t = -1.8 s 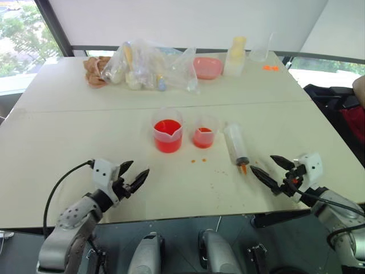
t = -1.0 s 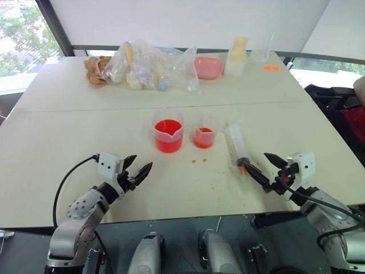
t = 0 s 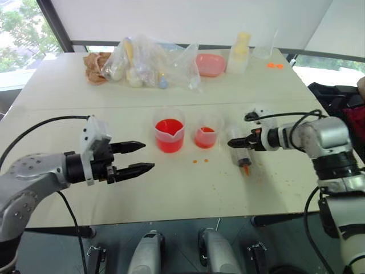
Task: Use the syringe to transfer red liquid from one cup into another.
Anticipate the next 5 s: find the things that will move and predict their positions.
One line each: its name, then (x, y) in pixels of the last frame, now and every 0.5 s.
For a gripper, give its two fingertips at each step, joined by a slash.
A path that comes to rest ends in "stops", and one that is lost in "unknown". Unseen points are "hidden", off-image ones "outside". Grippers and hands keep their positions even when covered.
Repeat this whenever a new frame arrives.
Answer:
clear syringe with orange tip: (238, 144) (244, 128) (204, 84) (166, 79) (156, 96) (154, 101) (152, 102) (153, 103) (154, 105) (156, 103) (153, 102)
left gripper: (146, 145)/(155, 164) (139, 136)/(150, 152) (123, 115)/(136, 128) (116, 73)/(132, 88) (121, 48)/(138, 66) (116, 42)/(134, 60) (117, 46)/(134, 66) (131, 54)/(145, 76) (144, 62)/(149, 75) (150, 63)/(149, 70) (141, 53)/(145, 67)
right gripper: (227, 144)/(231, 141) (231, 123)/(235, 121) (190, 78)/(206, 74) (152, 72)/(172, 66) (143, 91)/(162, 84) (141, 96)/(159, 90) (139, 97)/(157, 90) (140, 99)/(158, 93) stops

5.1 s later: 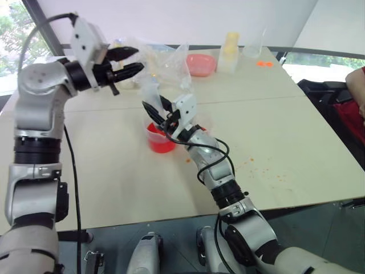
clear syringe with orange tip: (153, 102) (156, 81) (175, 79) (194, 78) (200, 81) (202, 88) (203, 87) (214, 74) (226, 61) (257, 81) (252, 135)
left gripper: (139, 50)/(144, 66) (116, 65)/(137, 85) (141, 49)/(163, 72) (166, 34)/(188, 58) (171, 17)/(194, 41) (187, 22)/(203, 48) (205, 38)/(205, 45) (190, 44)/(195, 56) (174, 51)/(186, 66) (165, 96)/(175, 119) (175, 142)/(186, 165)
right gripper: (142, 101)/(160, 95) (143, 79)/(164, 74) (163, 78)/(183, 74) (184, 76)/(203, 73) (189, 79)/(209, 76) (192, 86)/(210, 82) (193, 83)/(212, 81) (205, 66)/(226, 66) (218, 48)/(240, 52) (248, 68)/(261, 68) (240, 125)/(245, 122)

